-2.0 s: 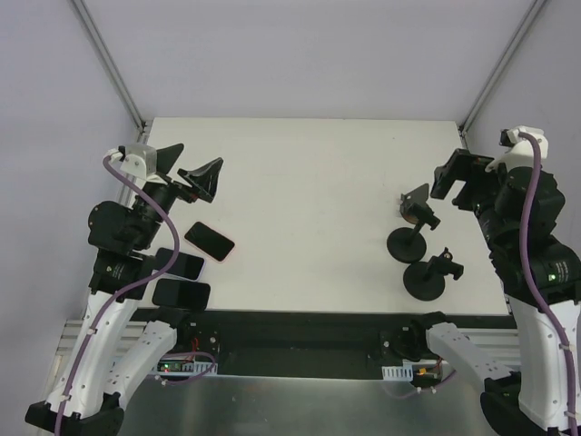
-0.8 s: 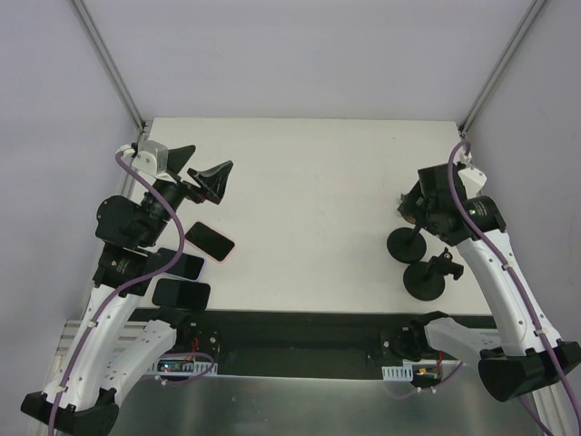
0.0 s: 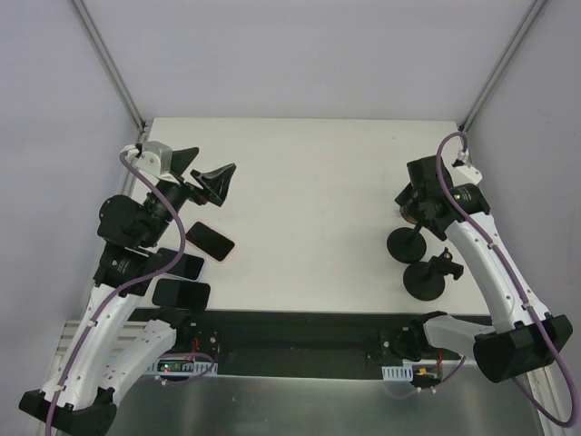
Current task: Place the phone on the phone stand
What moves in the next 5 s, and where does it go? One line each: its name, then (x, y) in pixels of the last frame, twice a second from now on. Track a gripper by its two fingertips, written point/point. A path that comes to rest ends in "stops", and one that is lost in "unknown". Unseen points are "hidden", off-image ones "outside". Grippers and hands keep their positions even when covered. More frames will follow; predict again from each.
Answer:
black round-base phone stand: (411, 235) (411, 233) (358, 206) (333, 178) stops
robot's left gripper: (198, 147)/(233, 162) (200, 149)/(234, 163) (202, 149)/(236, 164) (205, 150)/(239, 164) (211, 151)/(244, 163) (179, 166)/(211, 153) (173, 203)/(195, 179) (181, 241)/(201, 217) (190, 247)/(209, 224) (195, 253)/(212, 230) (198, 244)/(210, 228)
robot's right gripper: (410, 203)/(438, 226) (410, 204)/(434, 220) (361, 183)/(387, 188) (331, 151)/(356, 153) (321, 149)/(352, 149) (322, 173)/(356, 171) (236, 236)/(256, 230) (250, 230)/(269, 224) (266, 232)/(287, 225) (266, 232)/(287, 225) (269, 238)/(293, 228)

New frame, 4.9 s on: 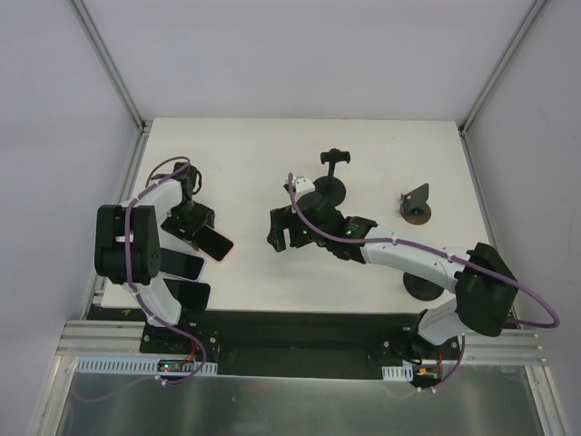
black phone with pink case: (210, 241) (261, 198) (275, 208) (278, 216) (297, 222) (325, 233) (331, 236) (325, 247) (317, 258) (313, 257) (314, 245)
robot's left gripper: (198, 246)/(210, 229) (253, 190)/(270, 181) (273, 200)/(289, 209) (274, 204)/(291, 217) (277, 210)/(295, 226) (308, 233)/(312, 247) (315, 247)/(315, 249) (309, 237)/(313, 254) (316, 255)/(315, 260) (311, 247)/(311, 249) (310, 232)/(310, 234)
robot's right gripper: (269, 238)/(293, 229) (277, 234)/(300, 224) (312, 173)/(335, 175) (289, 199)/(308, 199) (287, 211)/(288, 211) (340, 221)/(341, 219) (342, 228)/(343, 226) (335, 234)/(337, 231) (319, 256)/(319, 253) (310, 262)/(320, 240) (305, 254)/(307, 250)

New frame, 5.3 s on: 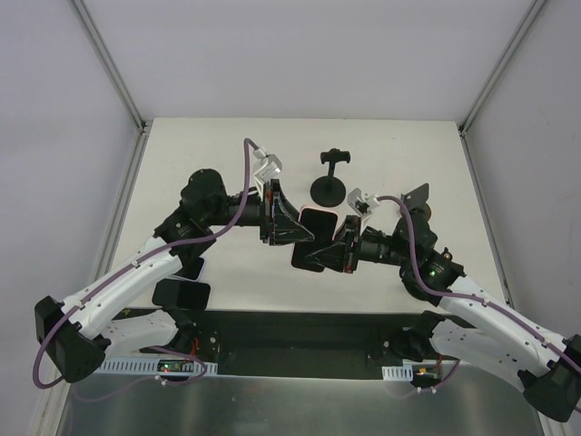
black phone with pink case: (314, 239) (321, 241) (319, 249) (307, 234) (278, 212) (247, 200) (246, 203) (249, 204) (257, 206) (280, 213) (318, 218)
black round-base phone stand: (330, 179) (330, 179) (330, 179) (330, 179) (330, 179) (330, 179) (330, 179) (330, 179) (324, 183) (314, 199) (305, 228)
robot's left gripper: (314, 227)/(315, 234) (315, 216)/(321, 228) (320, 230)/(321, 236) (324, 234)/(323, 236) (254, 172)/(257, 173) (244, 183)/(247, 184) (247, 189)/(249, 190) (249, 188)/(252, 189) (249, 188)/(252, 189) (288, 213)/(290, 215) (318, 195)/(319, 198)
robot's right gripper: (306, 256)/(306, 254) (315, 257)/(316, 256) (314, 266)/(314, 265) (308, 272)/(313, 253) (344, 217)/(375, 215) (350, 181)/(377, 182) (341, 159)/(352, 159) (346, 163)/(350, 162) (345, 155)/(345, 155) (328, 180)/(328, 180) (325, 200)/(325, 200)

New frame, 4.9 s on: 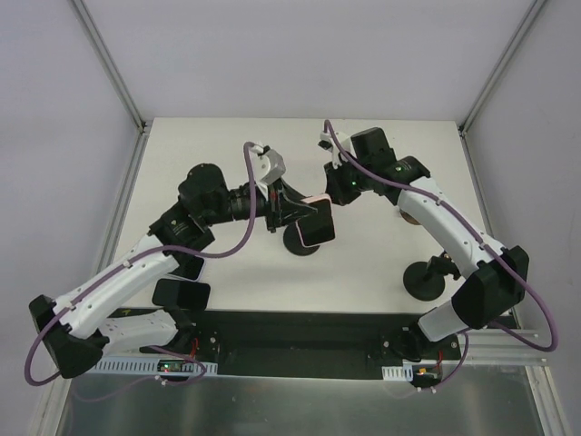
black phone with pink case: (315, 220) (327, 211) (327, 216) (324, 212) (320, 213) (312, 212) (299, 213) (306, 215) (305, 208) (304, 210) (305, 230)
black round-base phone stand: (305, 228) (304, 232) (301, 236) (300, 236) (299, 235) (294, 232) (293, 227) (300, 227) (299, 223) (299, 224) (304, 238)
robot's left gripper: (316, 202)/(317, 205) (332, 199)/(332, 202) (330, 201)/(330, 203) (326, 194)/(326, 196) (325, 195)/(325, 197) (316, 190)/(316, 191) (292, 193)/(294, 195) (299, 192)/(302, 193) (310, 205)/(312, 207) (299, 184)/(302, 186) (308, 216)/(309, 219)
robot's right gripper: (326, 198)/(326, 198) (321, 202)/(321, 202) (318, 202)/(318, 202) (319, 199)/(319, 199) (317, 199)/(317, 199) (316, 197)/(316, 197) (315, 202)/(315, 202) (321, 203)/(321, 203) (329, 220)/(351, 215) (329, 214)/(357, 202) (311, 234)/(318, 219)

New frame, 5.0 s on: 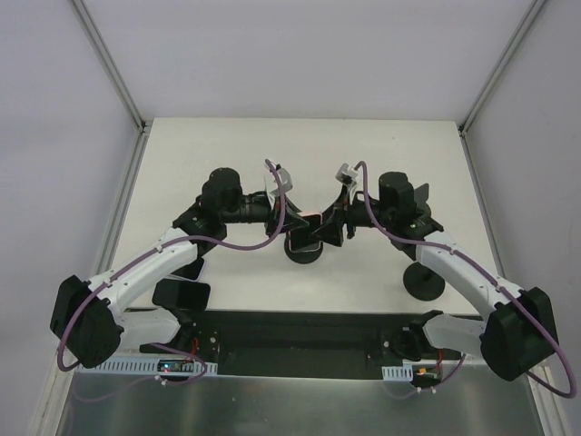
robot's left gripper: (309, 218)/(309, 221) (311, 221)/(311, 224) (311, 221)/(312, 224) (308, 215)/(309, 218) (309, 219)/(309, 221) (301, 214)/(302, 217) (290, 212)/(300, 226) (297, 211)/(300, 216) (296, 212)/(297, 213) (282, 221)/(291, 233) (289, 250)/(298, 263)
robot's right gripper: (310, 234)/(316, 220) (307, 234)/(309, 223) (306, 237)/(310, 222) (300, 235)/(302, 230) (295, 241)/(306, 227) (304, 244)/(315, 232) (310, 248)/(319, 234) (320, 242)/(330, 228) (318, 247)/(327, 233) (306, 252)/(312, 240) (304, 245)/(310, 235)

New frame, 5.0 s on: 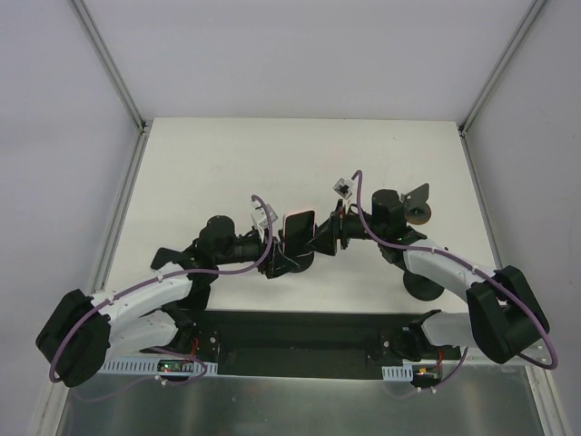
black phone with pink case: (299, 233) (296, 227) (296, 228) (297, 230) (297, 230) (291, 220) (270, 191) (209, 144) (162, 116) (153, 109) (155, 112)
black round-base phone stand: (296, 245) (296, 242) (294, 242) (293, 243) (293, 243) (290, 236) (270, 213) (210, 170) (166, 142) (158, 136) (161, 138)
robot's left gripper: (290, 250)/(298, 263) (293, 250)/(294, 252) (286, 245)/(297, 257) (274, 207)/(287, 222) (290, 215)/(296, 224) (295, 215)/(296, 216) (266, 179)/(268, 180) (196, 124)/(198, 124) (147, 102)/(149, 102) (144, 97)/(146, 97) (132, 92)/(158, 91)
robot's right gripper: (304, 245)/(310, 235) (304, 246)/(310, 235) (302, 247)/(308, 237) (314, 237)/(324, 227) (316, 238)/(326, 229) (316, 238)/(326, 229) (316, 238)/(327, 230) (316, 239)/(327, 230) (322, 241)/(332, 231) stops

